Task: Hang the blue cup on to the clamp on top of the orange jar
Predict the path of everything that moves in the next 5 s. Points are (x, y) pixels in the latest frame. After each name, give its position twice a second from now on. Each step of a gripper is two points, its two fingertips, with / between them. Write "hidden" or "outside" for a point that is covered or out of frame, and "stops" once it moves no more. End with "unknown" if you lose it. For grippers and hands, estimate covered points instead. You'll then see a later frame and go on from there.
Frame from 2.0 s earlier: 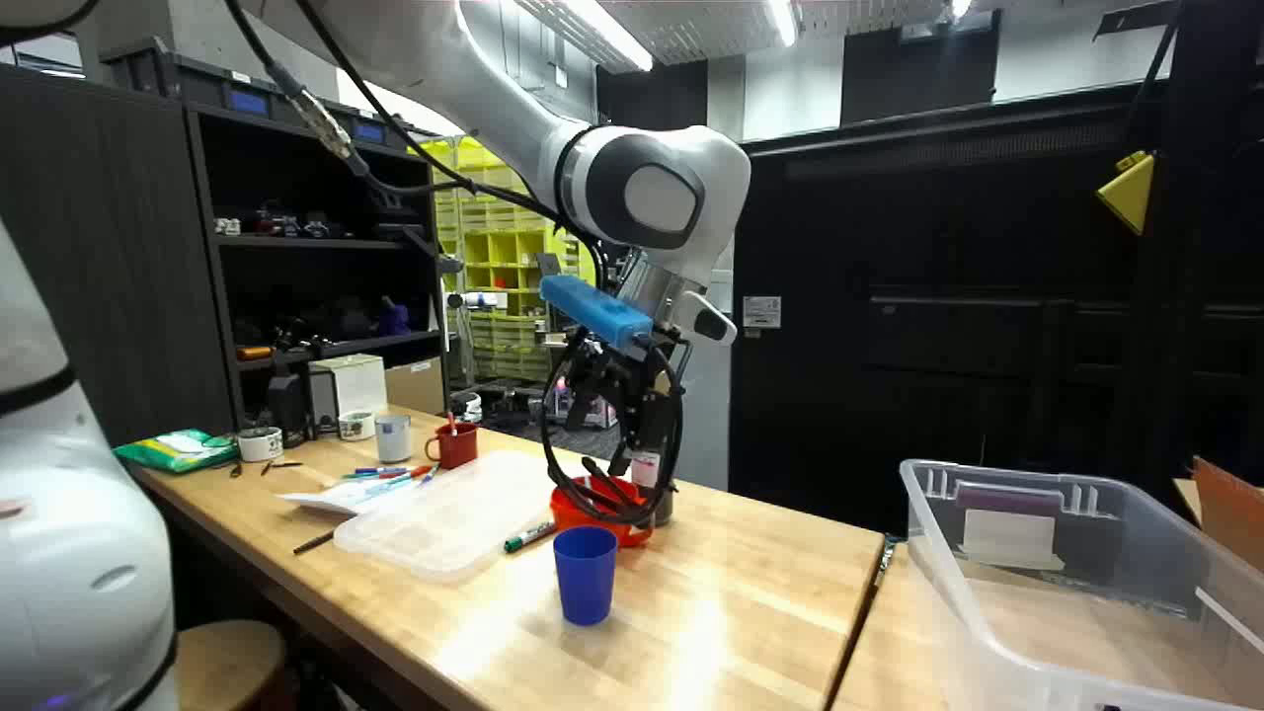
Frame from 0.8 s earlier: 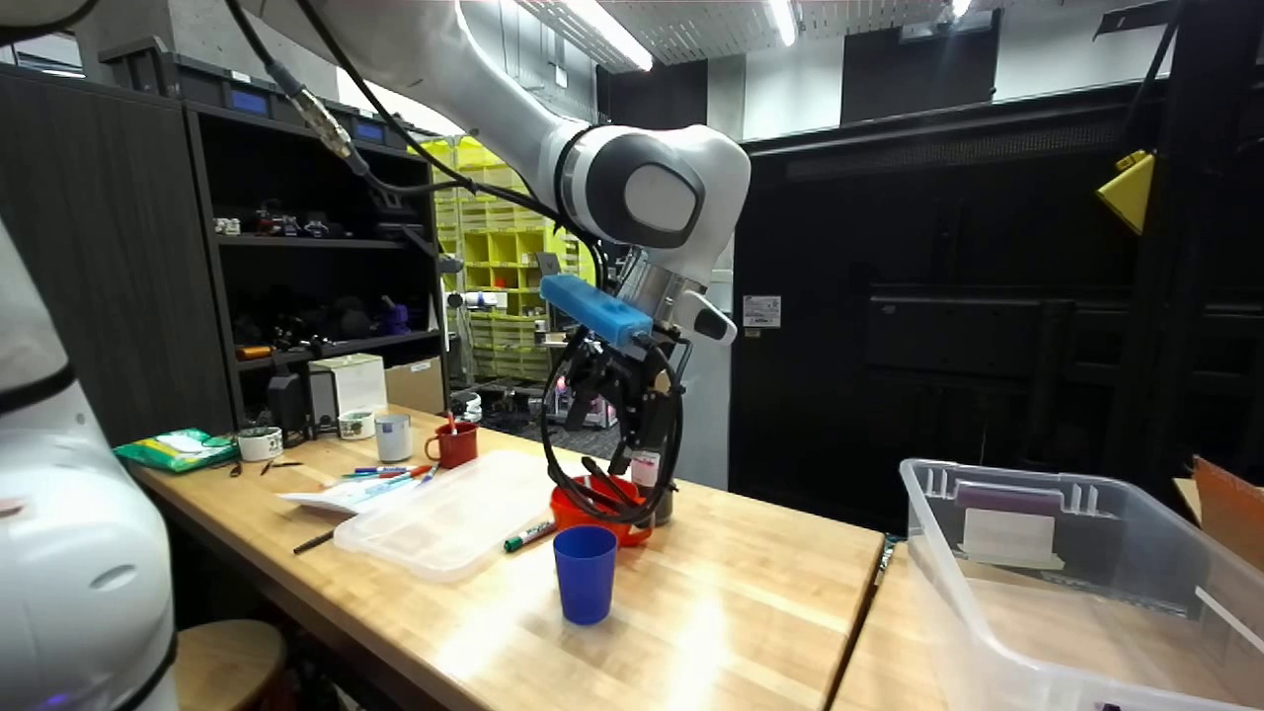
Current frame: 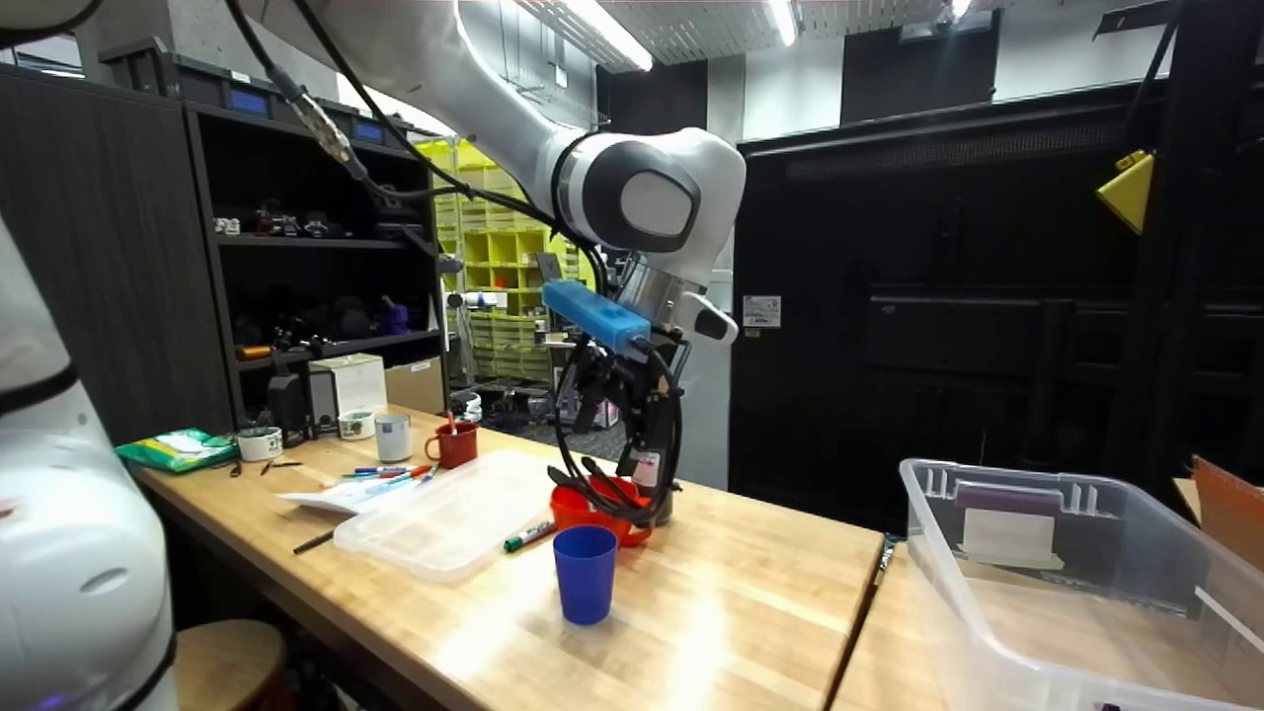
gripper: (621, 476)/(580, 437) (632, 501)/(594, 466) (604, 516)/(564, 490) (587, 526)/(534, 504) (600, 553)/(533, 529) (635, 579)/(570, 554) (651, 592)/(589, 565) (663, 584)/(603, 559) (675, 579)/(616, 553) (670, 585)/(613, 558) (661, 572)/(605, 548)

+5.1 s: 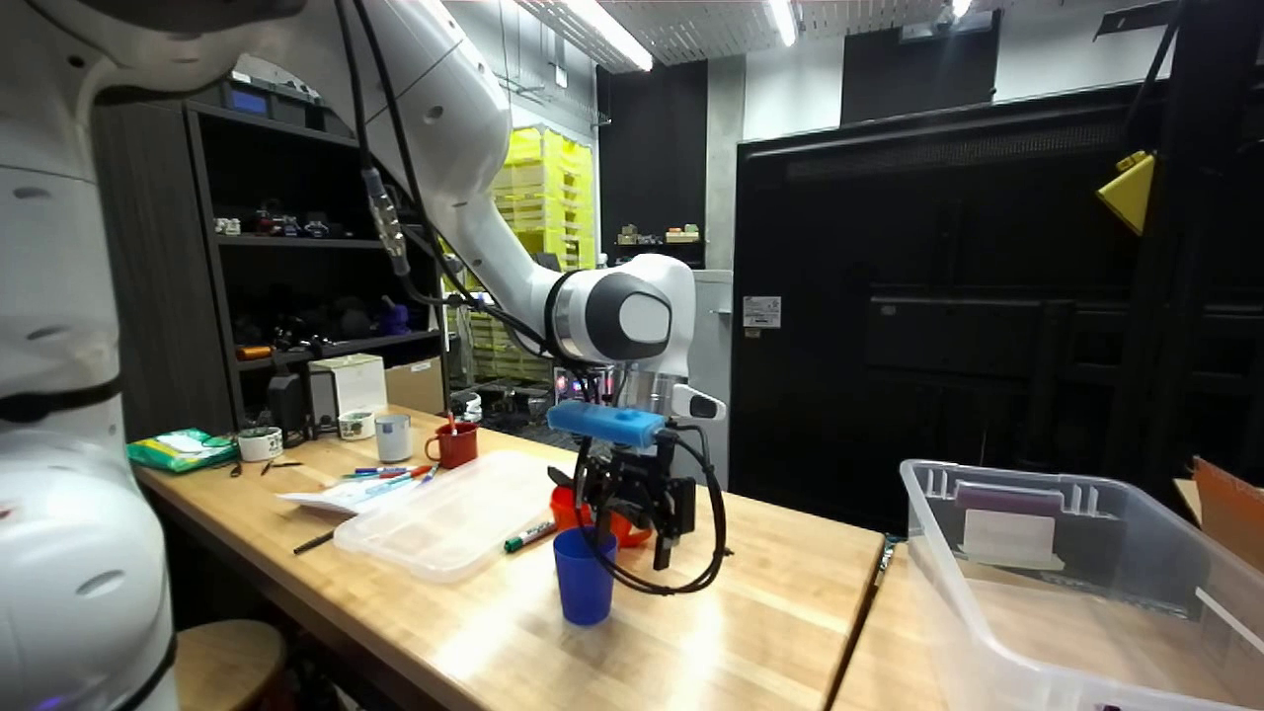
blue plastic cup: (585, 575) (585, 575) (587, 577) (585, 574) (582, 569) (582, 568) (581, 567) (593, 562) (610, 560) (626, 565) (634, 564)
gripper: (659, 569)/(603, 546) (658, 573)/(604, 549) (660, 586)/(608, 561) (658, 581)/(606, 557) (651, 569)/(599, 548) (644, 574)/(592, 544) (649, 572)/(598, 540) (670, 567)/(619, 537) (670, 573)/(629, 548) (656, 571)/(645, 563) (654, 565)/(652, 563)

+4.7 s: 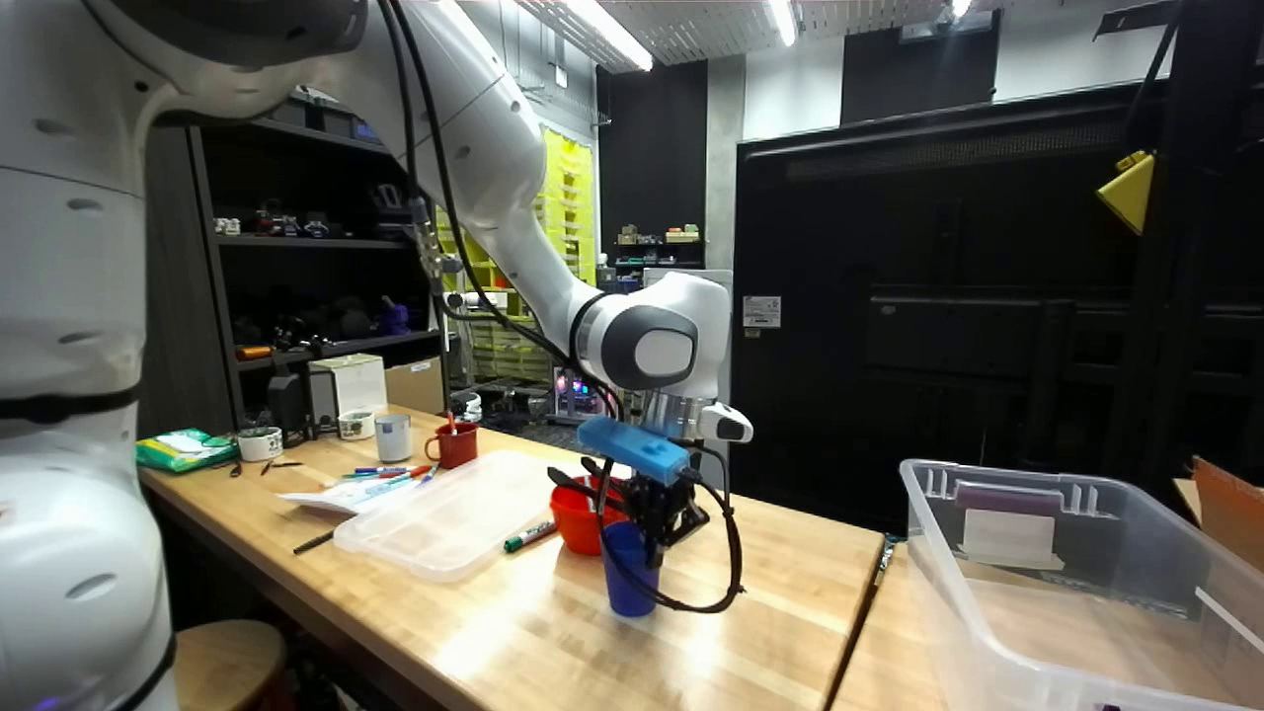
blue plastic cup: (630, 567) (636, 563) (651, 552) (668, 540) (701, 547) (702, 562) (679, 564) (671, 567) (678, 567) (681, 558) (677, 546)
gripper: (652, 567)/(650, 566) (657, 561)/(654, 559) (667, 536)/(664, 535) (682, 532)/(680, 531) (712, 535)/(710, 534) (714, 543)/(713, 544) (681, 539)/(680, 539) (667, 540)/(666, 540) (687, 536)/(685, 537) (685, 529)/(684, 530) (685, 520)/(684, 521)

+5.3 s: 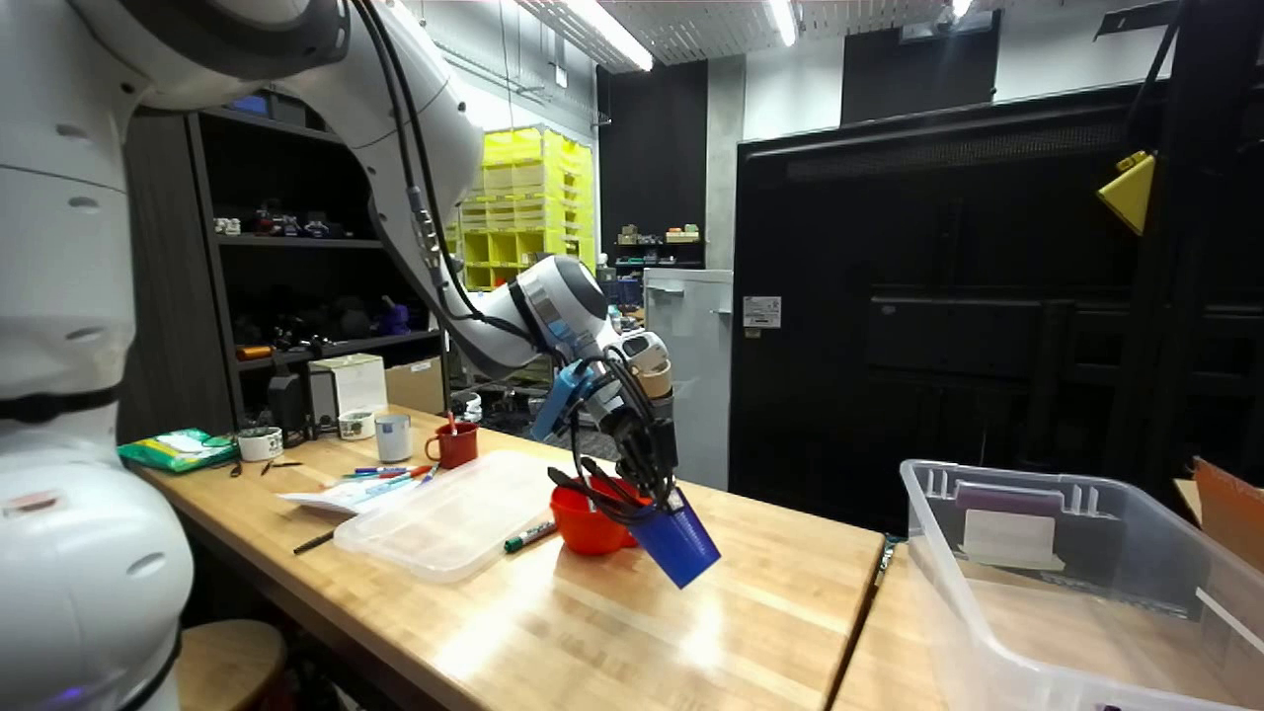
blue plastic cup: (673, 537) (680, 530) (687, 522) (696, 522) (706, 528) (715, 537) (713, 543) (707, 547) (703, 551) stops
gripper: (679, 511)/(677, 513) (671, 499)/(670, 500) (685, 496)/(683, 497) (693, 494)/(692, 495) (700, 501)/(699, 502) (713, 515)/(713, 516) (711, 518)/(710, 519) (705, 525)/(704, 526) (705, 526)/(704, 527) (695, 532)/(694, 533) (693, 526)/(692, 528)

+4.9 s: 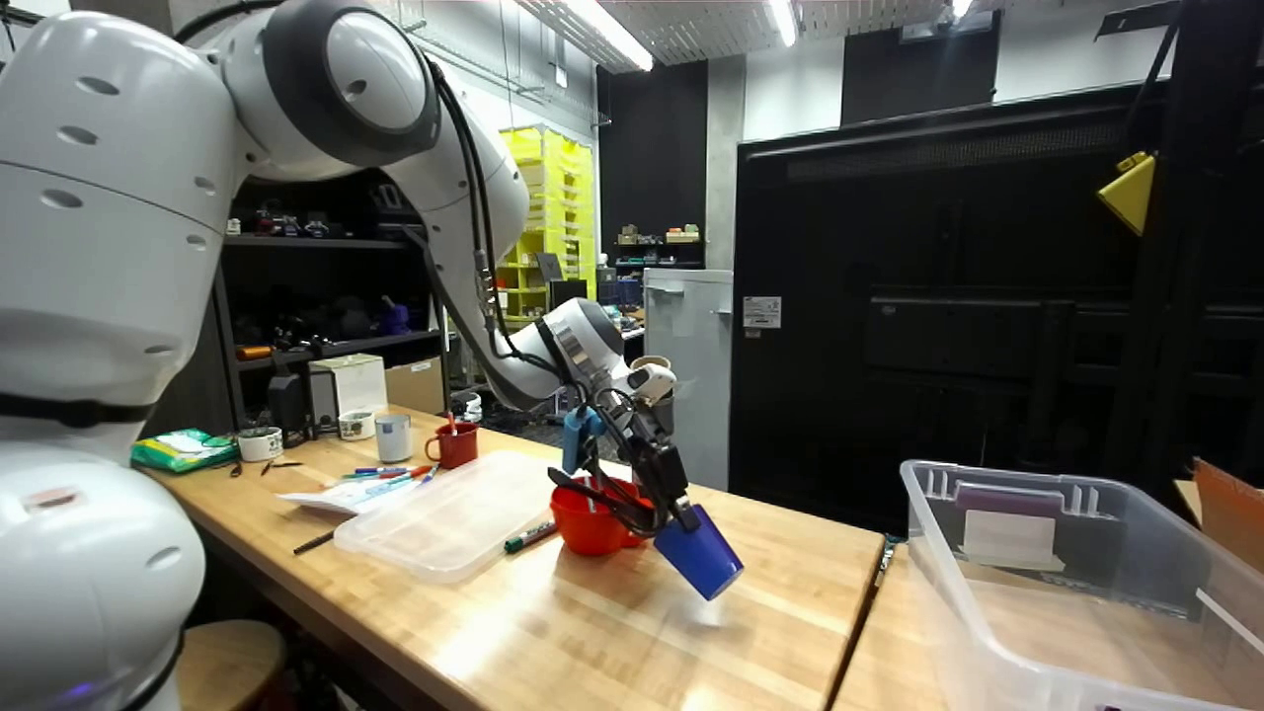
blue plastic cup: (697, 551) (685, 547) (681, 545) (676, 545) (669, 542) (661, 536) (648, 532) (634, 528) (620, 528) (605, 533) (590, 540)
gripper: (695, 528)/(694, 529) (683, 523)/(683, 524) (680, 521)/(679, 523) (674, 520)/(673, 521) (668, 520)/(667, 521) (657, 512)/(656, 513) (642, 505)/(642, 506) (626, 504)/(625, 506) (623, 498)/(623, 499) (618, 499)/(618, 500) (592, 514)/(591, 515)

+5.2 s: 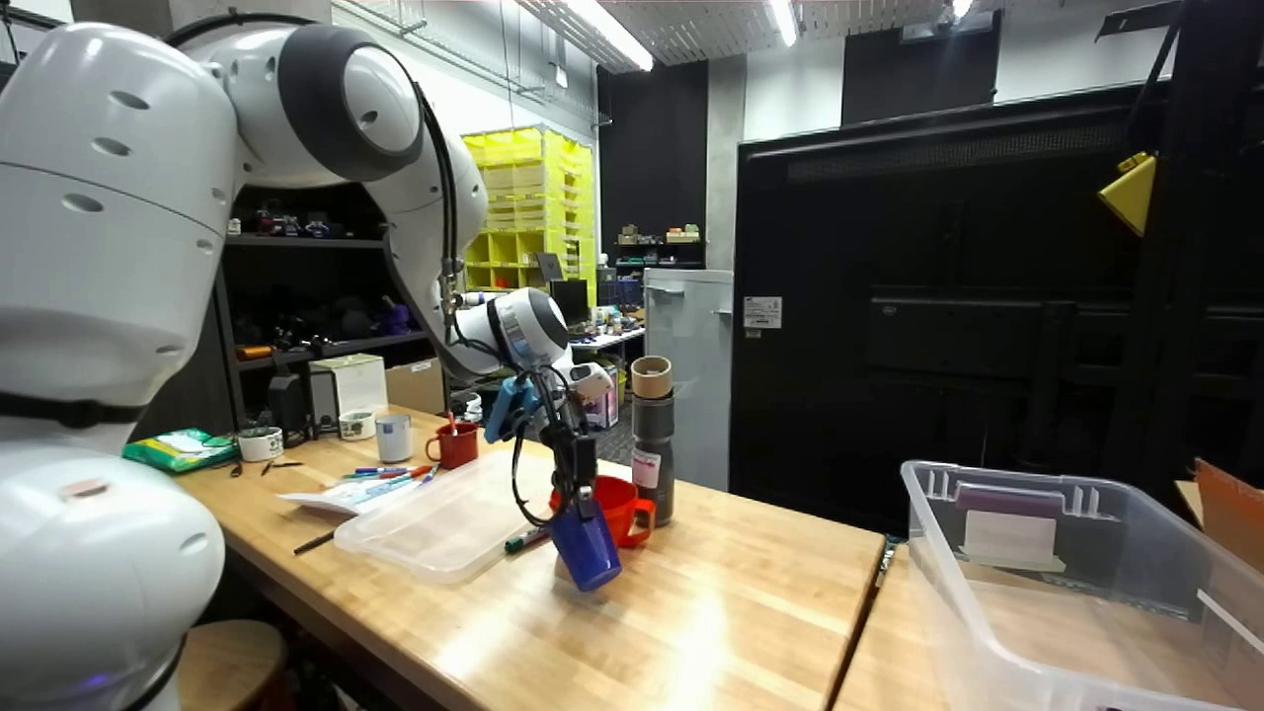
blue plastic cup: (583, 545) (578, 546) (573, 535) (558, 486) (556, 477) (548, 487) (527, 493) (538, 495) (582, 493) (625, 491) (652, 490)
black tongs: (577, 490) (570, 489) (565, 488) (531, 495) (519, 498) stops
gripper: (589, 518)/(588, 519) (587, 527)/(586, 528) (582, 511)/(580, 512) (563, 457)/(562, 458) (568, 442)/(566, 443) (565, 461)/(563, 462) (542, 470)/(540, 471) (556, 481)/(553, 481) (588, 476)/(585, 475) (648, 476)/(646, 475) (672, 483)/(670, 482)

